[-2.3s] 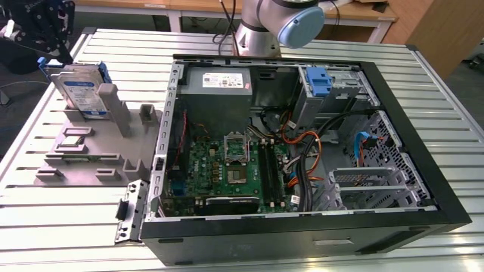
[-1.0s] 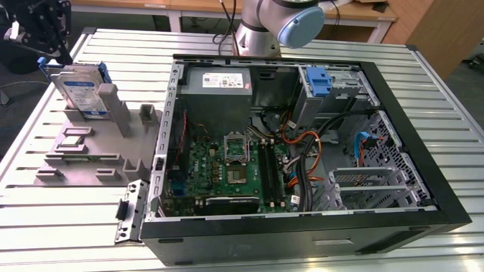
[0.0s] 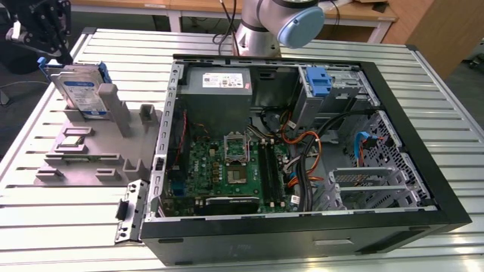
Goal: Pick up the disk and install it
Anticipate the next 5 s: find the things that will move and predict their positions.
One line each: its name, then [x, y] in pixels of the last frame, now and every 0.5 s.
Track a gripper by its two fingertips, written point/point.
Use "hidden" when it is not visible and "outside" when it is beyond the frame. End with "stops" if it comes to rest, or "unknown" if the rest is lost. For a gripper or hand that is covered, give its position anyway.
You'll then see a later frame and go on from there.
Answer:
gripper: [67, 63]/[67, 63] [66, 63]/[66, 64] [67, 63]/[67, 63] [68, 63]/[68, 63] [69, 63]/[69, 63] [69, 63]/[69, 63] [69, 62]/[69, 63] [72, 58]/[65, 67] [74, 55]/[63, 69] stops

